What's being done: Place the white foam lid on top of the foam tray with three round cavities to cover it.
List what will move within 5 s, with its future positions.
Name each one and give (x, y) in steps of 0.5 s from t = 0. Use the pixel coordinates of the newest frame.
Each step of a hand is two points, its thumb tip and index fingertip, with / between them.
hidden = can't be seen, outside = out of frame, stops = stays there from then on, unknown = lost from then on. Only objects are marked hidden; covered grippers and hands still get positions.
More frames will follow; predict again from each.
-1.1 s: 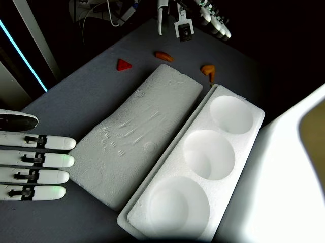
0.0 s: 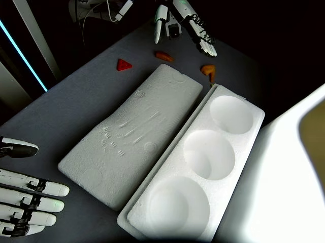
white foam lid: (133, 136) (133, 136) (133, 136) (133, 136) (133, 136) (132, 135) (125, 126) (118, 118) (131, 121) (156, 132) (189, 153)
left robot hand: (37, 149)/(68, 191) (41, 149)/(71, 191) (48, 154)/(78, 196) (56, 157)/(86, 198) (63, 159)/(93, 201) (63, 158)/(93, 201) (48, 148)/(80, 195) (33, 138)/(67, 188) (40, 141)/(77, 198) (63, 153)/(103, 219) (94, 182)/(130, 242)
right robot hand: (156, 43)/(206, 52) (152, 46)/(198, 60) (149, 57)/(189, 73) (149, 62)/(189, 77) (149, 65)/(191, 79) (149, 66)/(191, 77) (147, 56)/(191, 64) (146, 46)/(191, 51) (157, 45)/(208, 43) (177, 48)/(235, 39) (194, 62)/(253, 50)

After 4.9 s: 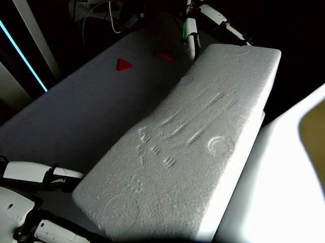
white foam lid: (185, 152) (202, 159) (203, 162) (200, 160) (202, 160) (203, 161) (201, 160) (200, 158) (202, 160) stops
left robot hand: (88, 179)/(125, 242) (117, 191)/(150, 242) (121, 200)/(154, 242) (122, 198)/(155, 242) (122, 198)/(155, 242) (122, 198)/(155, 242) (119, 198)/(152, 242) (112, 199)/(146, 242) (90, 214)/(125, 242) (71, 202)/(107, 242) (47, 170)/(81, 212)
right robot hand: (192, 60)/(251, 47) (202, 69)/(262, 62) (208, 75)/(267, 74) (205, 74)/(261, 73) (205, 77)/(261, 74) (206, 79)/(261, 75) (202, 80)/(254, 77) (197, 82)/(245, 81) (194, 80)/(241, 80) (189, 70)/(235, 67) (172, 57)/(217, 65)

